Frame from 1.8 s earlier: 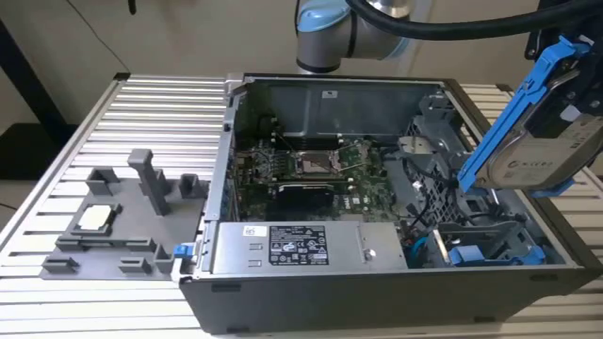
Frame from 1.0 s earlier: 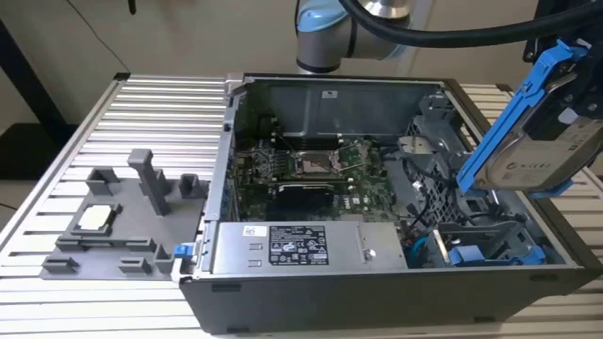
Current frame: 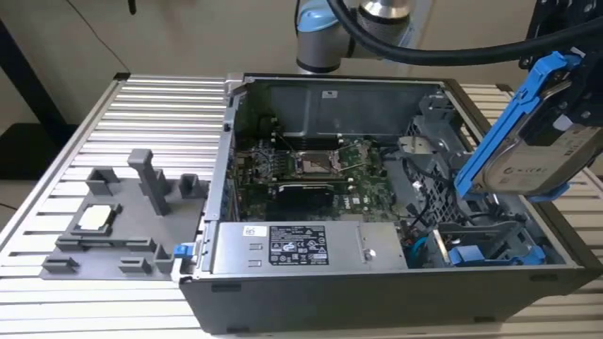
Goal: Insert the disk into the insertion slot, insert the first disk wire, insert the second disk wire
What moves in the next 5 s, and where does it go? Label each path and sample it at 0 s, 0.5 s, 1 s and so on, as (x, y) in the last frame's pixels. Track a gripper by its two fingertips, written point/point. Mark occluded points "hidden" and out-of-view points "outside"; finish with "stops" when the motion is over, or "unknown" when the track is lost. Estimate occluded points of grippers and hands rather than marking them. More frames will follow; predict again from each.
hard disk in blue caddy: (544, 137) (542, 142) (540, 149) (538, 154) (535, 160) (532, 166) (528, 172) (525, 177) (521, 183) (516, 187) (513, 190)
gripper: (521, 126)/(536, 143) (519, 131)/(534, 148) (518, 138)/(533, 155) (517, 143)/(532, 160) (516, 149)/(530, 167) (514, 156)/(528, 173) (511, 162)/(525, 179) (508, 167)/(521, 185) (504, 173)/(516, 190) (500, 178)/(512, 195) (497, 181)/(509, 199)

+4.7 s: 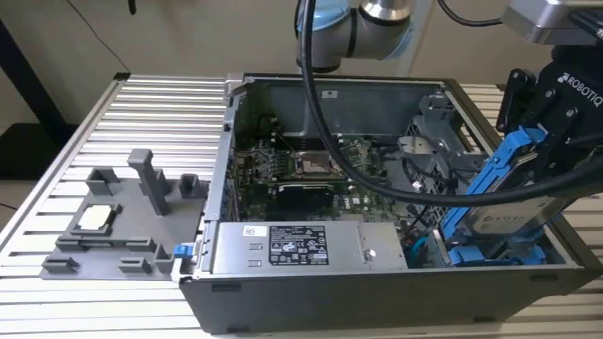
hard disk in blue caddy: (514, 189) (513, 192) (510, 194) (509, 196) (508, 197) (508, 198) (505, 200) (503, 203) (500, 206) (496, 211) (491, 221)
gripper: (499, 179)/(511, 197) (496, 182)/(508, 200) (496, 185)/(508, 202) (496, 187)/(508, 204) (495, 186)/(507, 204) (495, 186)/(506, 203) (494, 187)/(505, 204) (491, 189)/(503, 206) (488, 193)/(498, 209) (484, 197)/(495, 213) (484, 197)/(495, 214)

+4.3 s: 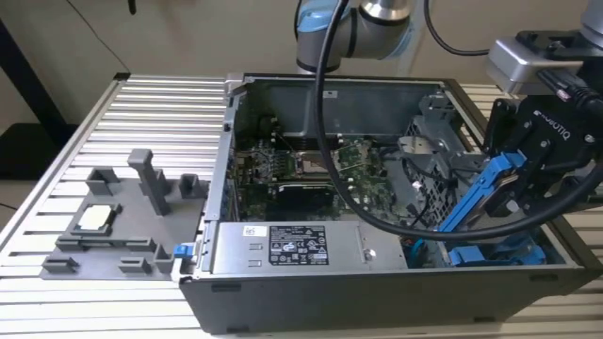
hard disk in blue caddy: (498, 207) (493, 217) (487, 227) (482, 237) (479, 243) stops
gripper: (485, 195)/(496, 212) (484, 197)/(495, 214) (482, 193)/(497, 217) (482, 191)/(499, 218) (486, 185)/(504, 212) (486, 182)/(503, 209) (489, 174)/(505, 201) (498, 171)/(515, 197) (503, 168)/(520, 194) stops

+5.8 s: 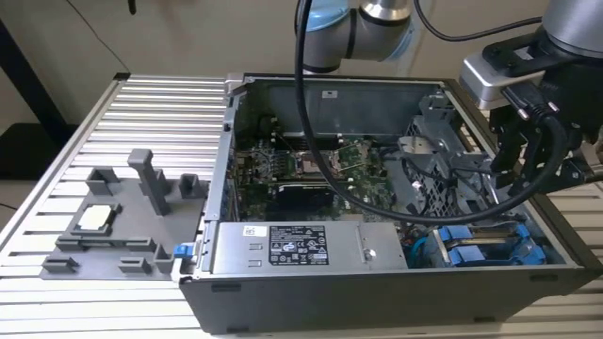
gripper: (499, 167)/(517, 192) (500, 171)/(514, 189) (502, 174)/(511, 187) (502, 175)/(511, 186) (504, 177)/(509, 184) (505, 178)/(509, 184) (506, 179)/(510, 186) (508, 182)/(512, 188) (507, 185)/(511, 191) (507, 188)/(511, 195) (507, 192)/(511, 199)

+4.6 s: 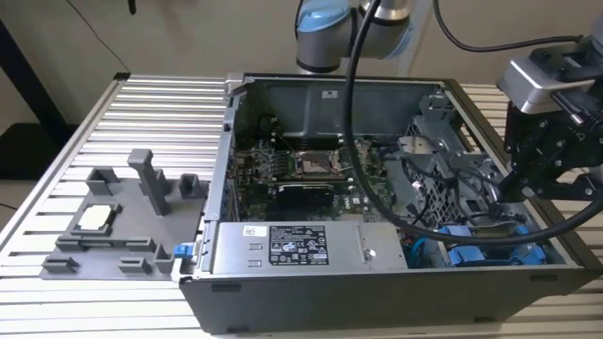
gripper: (507, 189)/(511, 196) (507, 193)/(511, 199) (507, 197)/(512, 203) (507, 199)/(511, 206) (505, 202)/(510, 209) (505, 205)/(509, 212) (504, 208)/(508, 215) (504, 210)/(508, 216) (505, 212)/(508, 218) stops

